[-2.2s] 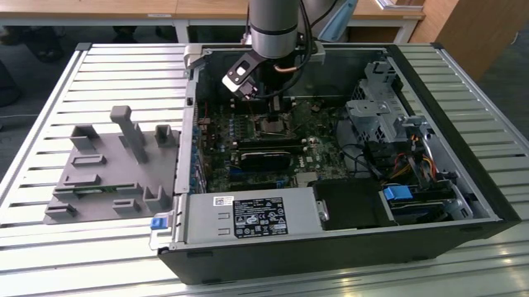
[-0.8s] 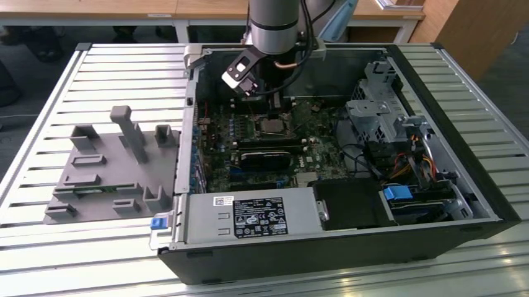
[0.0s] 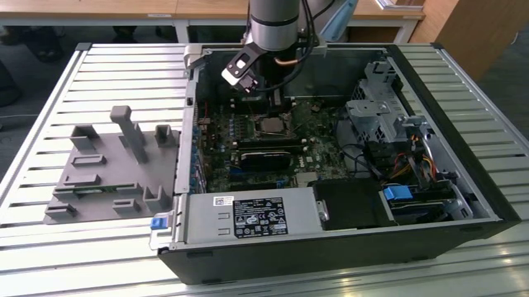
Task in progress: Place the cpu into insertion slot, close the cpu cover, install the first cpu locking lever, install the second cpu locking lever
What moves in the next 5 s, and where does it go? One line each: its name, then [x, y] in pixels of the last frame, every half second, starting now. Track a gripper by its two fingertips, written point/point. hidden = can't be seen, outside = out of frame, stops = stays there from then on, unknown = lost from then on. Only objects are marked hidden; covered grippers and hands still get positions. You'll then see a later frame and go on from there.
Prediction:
gripper: [273, 122]/[273, 121] [273, 120]/[273, 120] [273, 117]/[273, 116] [273, 111]/[273, 111] [274, 110]/[273, 109] [274, 112]/[274, 111] [277, 112]/[277, 112] [285, 112]/[284, 112] [289, 112]/[289, 111] [294, 112]/[294, 111] [300, 111]/[300, 111]

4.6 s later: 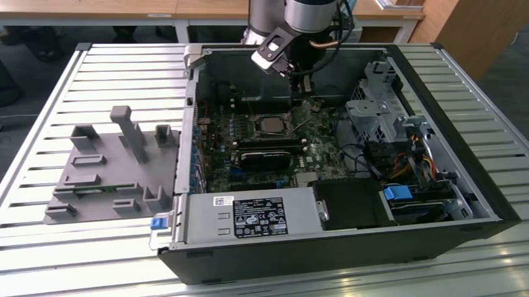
gripper: [295, 112]/[294, 111] [301, 111]/[301, 111] [305, 111]/[305, 110] [308, 110]/[308, 110] [312, 110]/[311, 110] [314, 110]/[314, 110] [315, 110]/[315, 110] [316, 111]/[316, 110] stops

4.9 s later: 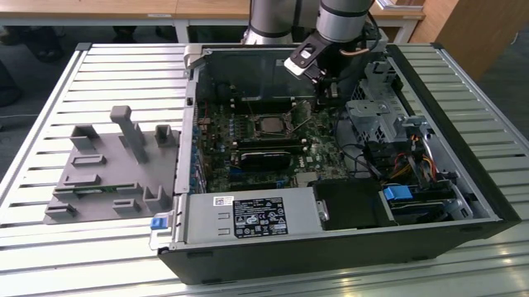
metal cpu socket cover: [300, 116] [299, 116] [298, 116] [296, 116] [294, 115] [292, 115] [291, 114] [289, 114] [288, 114] [287, 114] [279, 120]
gripper: [317, 115]/[317, 114] [316, 115]/[316, 115] [313, 115]/[312, 115] [311, 116]/[310, 115] [308, 116]/[308, 115] [305, 116]/[305, 116] [302, 117]/[302, 116] [299, 117]/[299, 117] [299, 118]/[299, 117] [296, 119]/[296, 118] [292, 120]/[292, 120]

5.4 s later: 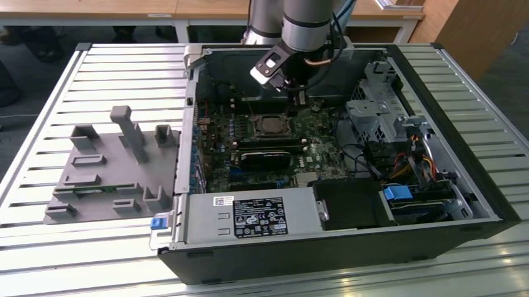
gripper: [291, 121]/[291, 121] [289, 122]/[289, 122] [285, 122]/[285, 122] [280, 122]/[280, 122] [277, 122]/[277, 122] [276, 122]/[275, 122] [275, 122]/[275, 122] [274, 122]/[274, 122] [275, 120]/[275, 120] [275, 118]/[275, 117] [275, 113]/[275, 113]

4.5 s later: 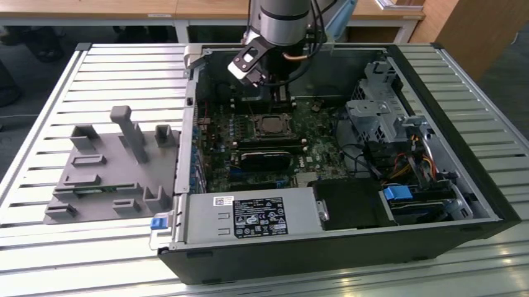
gripper: [275, 118]/[275, 117] [275, 113]/[275, 113] [276, 108]/[276, 107] stops

